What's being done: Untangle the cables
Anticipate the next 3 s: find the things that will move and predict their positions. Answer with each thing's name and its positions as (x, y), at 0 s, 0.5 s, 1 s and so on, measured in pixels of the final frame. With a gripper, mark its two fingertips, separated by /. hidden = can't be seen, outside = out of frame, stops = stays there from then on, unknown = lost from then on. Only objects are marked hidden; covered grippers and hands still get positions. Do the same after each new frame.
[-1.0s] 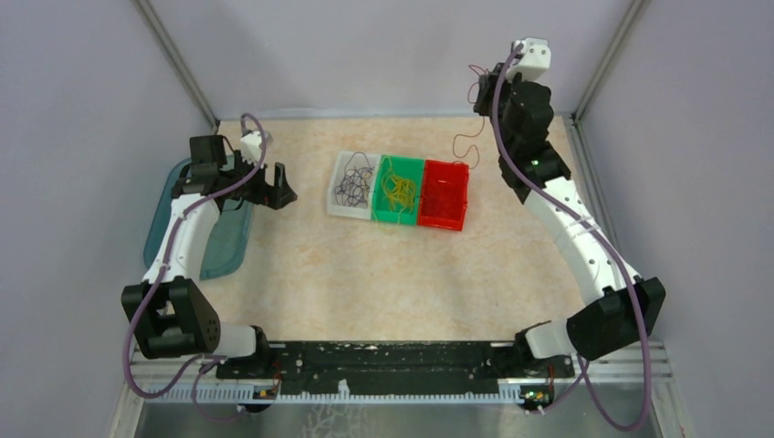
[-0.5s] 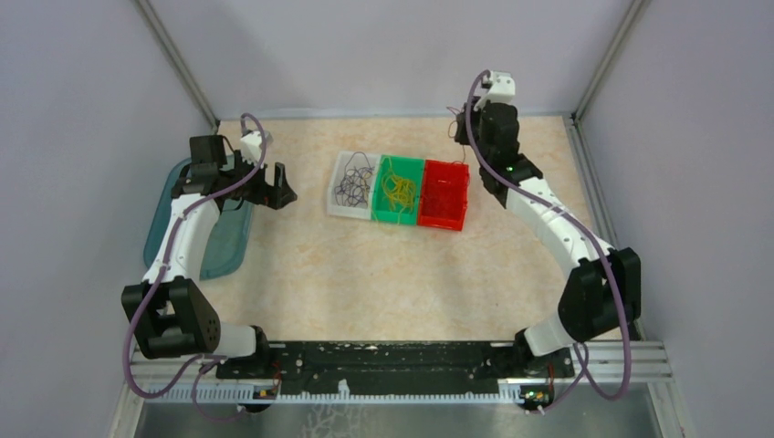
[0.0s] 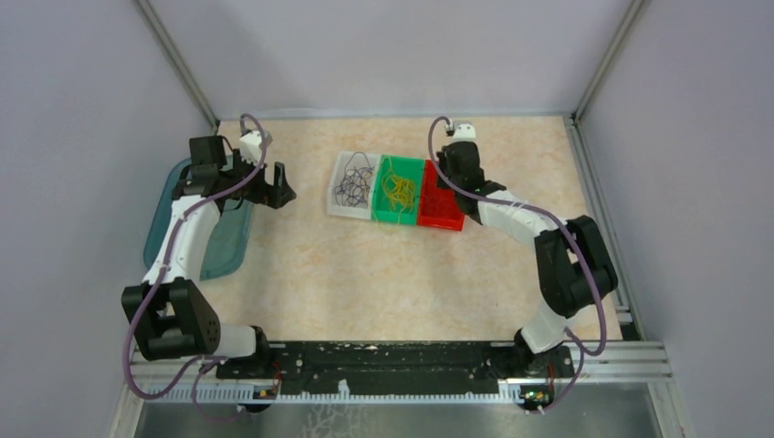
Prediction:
robot's left gripper: (268, 184)/(294, 194) (266, 186)/(293, 195) (268, 185)/(295, 194) (269, 184)/(296, 192) (282, 214)/(308, 221) (277, 225)/(305, 233) (275, 203)/(305, 209)
robot's right gripper: (440, 170)/(440, 170) (438, 196)/(439, 195) (436, 172)/(446, 171) (447, 155)/(484, 155) (517, 214)/(552, 228) (522, 214)/(556, 229) (509, 210)/(544, 218)

